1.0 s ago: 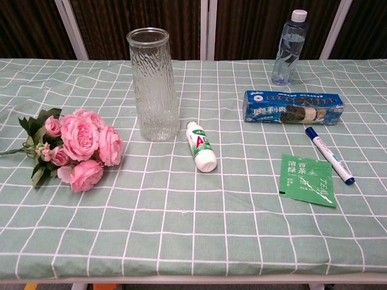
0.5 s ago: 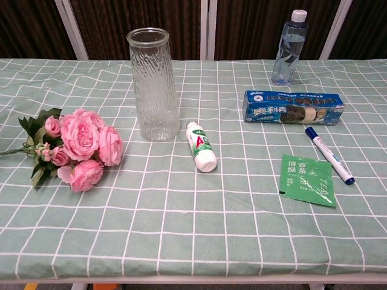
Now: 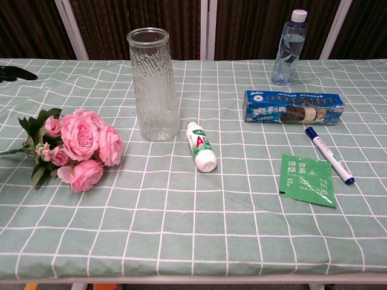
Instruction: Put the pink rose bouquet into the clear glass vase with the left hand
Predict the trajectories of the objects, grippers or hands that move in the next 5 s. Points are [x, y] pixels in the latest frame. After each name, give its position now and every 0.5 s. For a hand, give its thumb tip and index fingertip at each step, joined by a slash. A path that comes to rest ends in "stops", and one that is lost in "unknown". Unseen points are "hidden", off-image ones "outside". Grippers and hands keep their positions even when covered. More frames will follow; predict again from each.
pink rose bouquet: [70, 149] [70, 149] [70, 151] [63, 152] [44, 153] [33, 115] [12, 2] hidden hidden [128, 11] [144, 15]
left five-fingered robot hand: [0, 137]/[37, 77] [51, 166]/[93, 104] [71, 179]/[118, 120] [78, 175]/[114, 124] [79, 163]/[94, 131] [69, 117]/[75, 85] outside outside outside outside outside

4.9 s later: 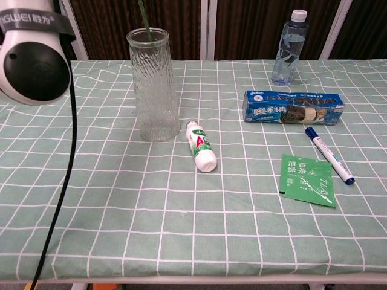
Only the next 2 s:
pink rose bouquet: [144, 15] [146, 14] [148, 19] [149, 24] [149, 24]

